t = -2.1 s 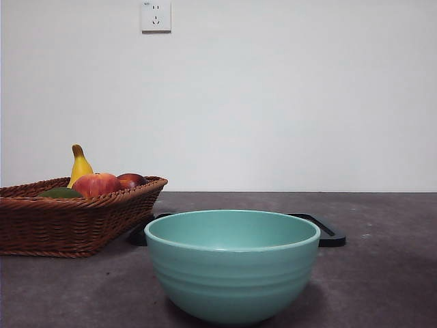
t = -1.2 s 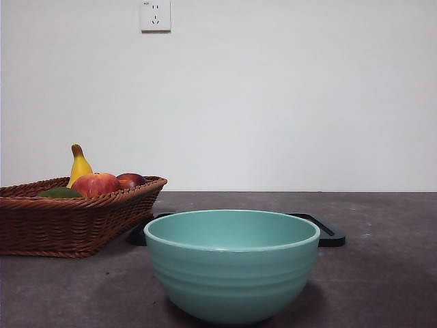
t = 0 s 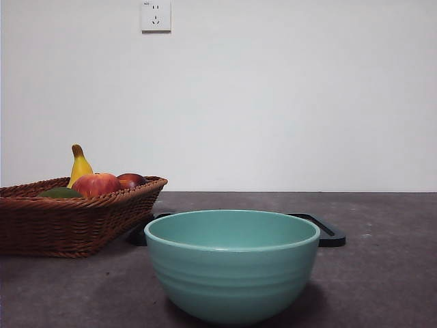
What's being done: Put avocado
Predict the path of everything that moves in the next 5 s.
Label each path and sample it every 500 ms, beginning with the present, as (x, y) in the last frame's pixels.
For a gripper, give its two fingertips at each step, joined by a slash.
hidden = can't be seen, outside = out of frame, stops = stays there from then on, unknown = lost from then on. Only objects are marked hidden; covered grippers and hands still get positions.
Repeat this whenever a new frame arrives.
green avocado: (59, 204) (59, 204) (59, 204) (59, 204) (59, 204) (58, 204) (55, 200) (111, 113) (206, 170) (222, 243) (238, 258)
left gripper: outside outside outside (2, 82)/(30, 63) (32, 163)/(87, 154) (33, 211)/(86, 208) (38, 209)/(75, 208) (98, 118)/(143, 117) (192, 172)/(247, 172) (208, 245)/(261, 244) (224, 251)/(284, 251)

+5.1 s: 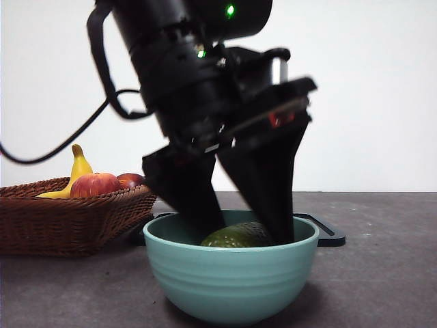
green avocado: (240, 258) (239, 259) (241, 259) (241, 259) (241, 259) (231, 237) (218, 208) (235, 149) (232, 198) (234, 206) (234, 206)
teal bowl: (231, 265) (231, 265) (231, 265) (231, 265) (231, 265) (223, 243) (211, 214) (232, 150) (229, 199) (231, 208) (231, 208)
left gripper: (226, 250)/(287, 250) (170, 157)/(224, 136) (81, 74)/(123, 33) (16, 92)/(44, 47) (0, 103)/(26, 57) stops
right gripper: outside outside outside (367, 69)/(407, 121) (288, 170)/(334, 189) (257, 197)/(288, 203) (252, 190)/(261, 192) (263, 140)/(269, 142) (257, 190)/(264, 191) (257, 180)/(270, 183) (282, 97)/(303, 106)

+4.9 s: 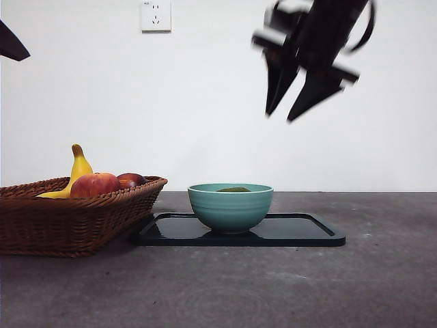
left gripper: (0, 102)/(27, 57) (0, 102)/(27, 57) (0, 98)/(28, 55) (35, 31)/(42, 16) (36, 28)/(42, 20) outside outside outside outside outside outside
right gripper: (268, 114)/(289, 121) (338, 32)/(357, 48) outside outside outside outside outside outside outside outside outside

